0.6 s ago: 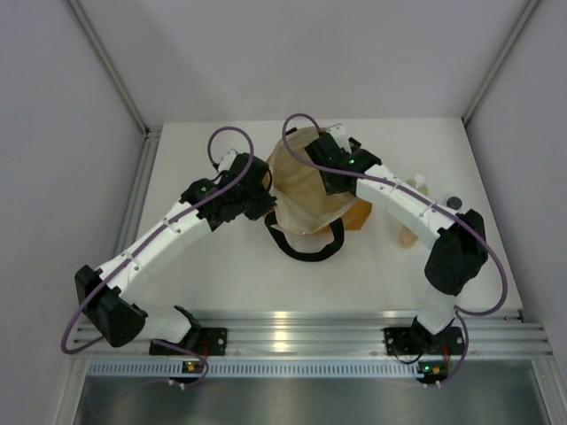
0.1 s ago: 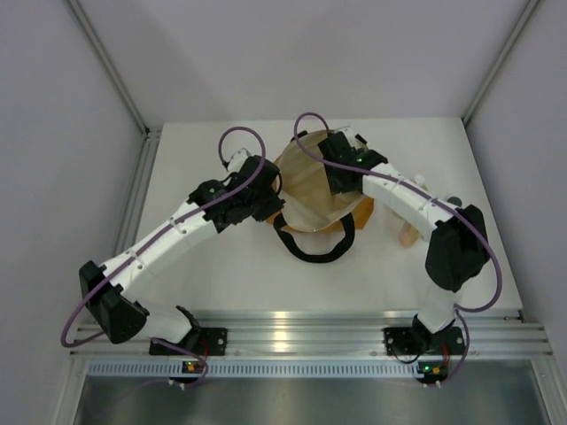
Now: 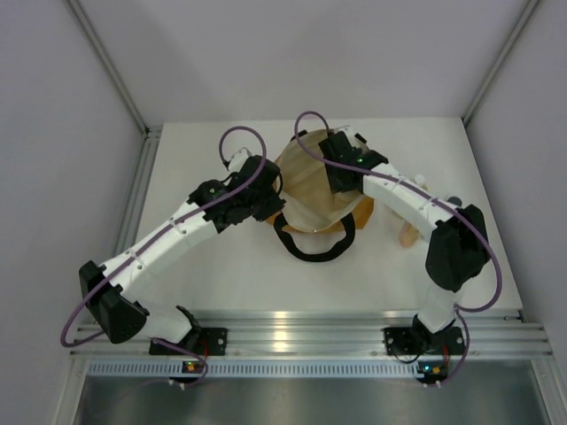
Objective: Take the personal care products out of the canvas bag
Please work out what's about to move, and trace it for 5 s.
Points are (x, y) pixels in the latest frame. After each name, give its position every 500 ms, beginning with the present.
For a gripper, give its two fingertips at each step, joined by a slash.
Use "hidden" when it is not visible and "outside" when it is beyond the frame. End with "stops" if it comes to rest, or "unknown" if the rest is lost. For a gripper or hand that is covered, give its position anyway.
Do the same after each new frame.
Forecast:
tan canvas bag with black handles: (320, 189) (322, 189) (323, 188) (325, 188) (326, 188) (326, 188) (328, 188) (329, 188) (329, 187) stops
cream white bottle: hidden hidden (331, 200) (329, 199) (326, 197) (329, 195) (338, 195) (351, 199) (371, 224) (384, 247) (377, 255)
robot's left gripper: (282, 205)/(282, 205) (283, 206)/(283, 206) (286, 206)/(286, 206) (287, 207)/(287, 207) (288, 208)/(288, 208) (290, 209)/(290, 209) (291, 209)/(291, 209) (291, 209)/(291, 209) (292, 208)/(292, 208) stops
robot's right gripper: (340, 185)/(355, 182) (341, 181)/(352, 179) (337, 186)/(347, 183) (326, 191)/(337, 187) (321, 192)/(331, 187) (323, 178)/(334, 172) (331, 171)/(343, 164) (347, 176)/(360, 169) (375, 194)/(389, 189) (388, 230)/(400, 225) (379, 239)/(391, 236)

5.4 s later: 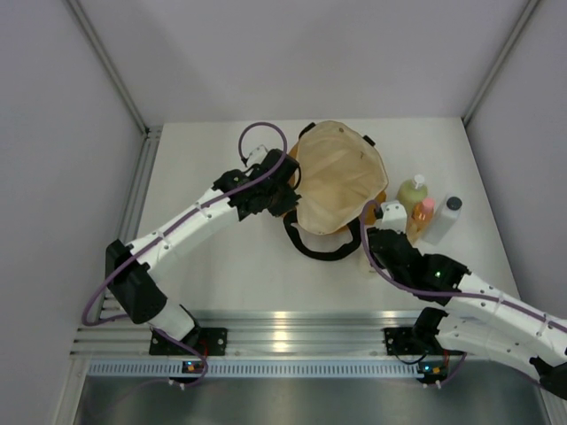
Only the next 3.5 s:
robot's left gripper: (296, 203)/(296, 203) (290, 208)/(303, 200) (283, 210)/(309, 193) (269, 194)/(298, 178) (166, 179)/(197, 159) (139, 222)/(173, 204) (139, 228)/(174, 211) (143, 227)/(178, 211)
robot's right gripper: (373, 244)/(384, 242) (369, 244)/(382, 241) (358, 242)/(388, 236) (368, 221)/(405, 216) (385, 183)/(426, 184) (425, 210)/(468, 212) (443, 218)/(486, 223) (451, 229)/(493, 233)

